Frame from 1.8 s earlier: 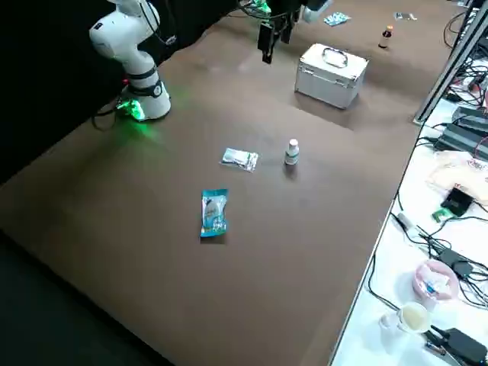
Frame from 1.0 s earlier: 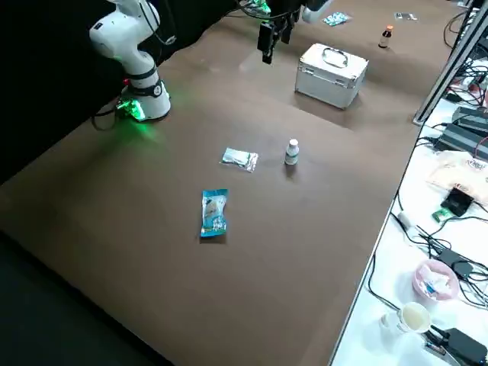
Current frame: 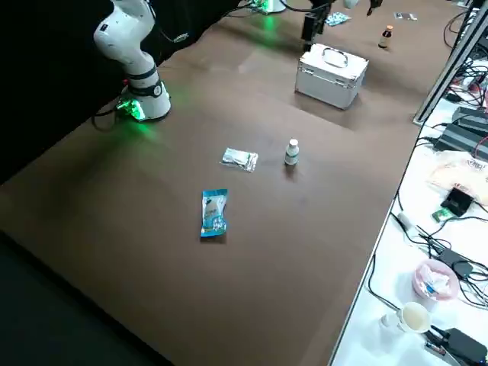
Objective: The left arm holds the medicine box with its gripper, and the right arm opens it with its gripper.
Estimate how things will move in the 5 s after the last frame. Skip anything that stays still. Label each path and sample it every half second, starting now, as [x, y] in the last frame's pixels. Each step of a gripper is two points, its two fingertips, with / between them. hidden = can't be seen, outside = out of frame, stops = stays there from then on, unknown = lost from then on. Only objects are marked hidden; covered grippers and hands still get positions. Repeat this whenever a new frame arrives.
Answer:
left gripper: [307, 50]/[320, 34] [324, 48]/[335, 34] [329, 50]/[340, 35] [331, 52]/[342, 37] [331, 55]/[342, 40] [329, 57]/[340, 42] [328, 57]/[339, 44] [328, 57]/[337, 46] [330, 55]/[335, 49] stops
right gripper: [348, 6]/[368, 15] [338, 29]/[358, 38] [335, 38]/[356, 48] [334, 44]/[356, 54] [333, 48]/[356, 57] [333, 51]/[355, 60] [333, 52]/[353, 60] stops

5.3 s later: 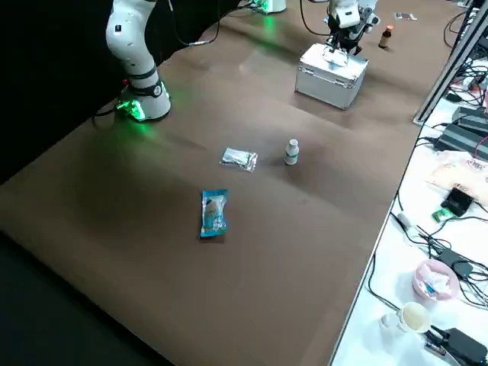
left gripper: [331, 52]/[333, 50] [329, 51]/[332, 49] [327, 50]/[330, 48] [324, 54]/[327, 52] [321, 59]/[324, 56] [318, 64]/[321, 61] [322, 81]/[324, 75] [320, 87]/[328, 72] [312, 98]/[324, 77] [292, 84]/[307, 63] [271, 66]/[289, 47]

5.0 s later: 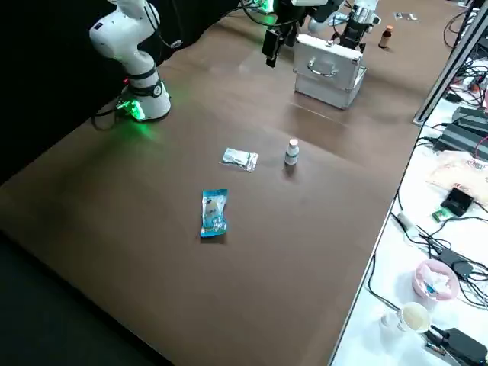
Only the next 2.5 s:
left gripper: [271, 66]/[289, 47] [267, 65]/[286, 45] [263, 63]/[282, 44] stops

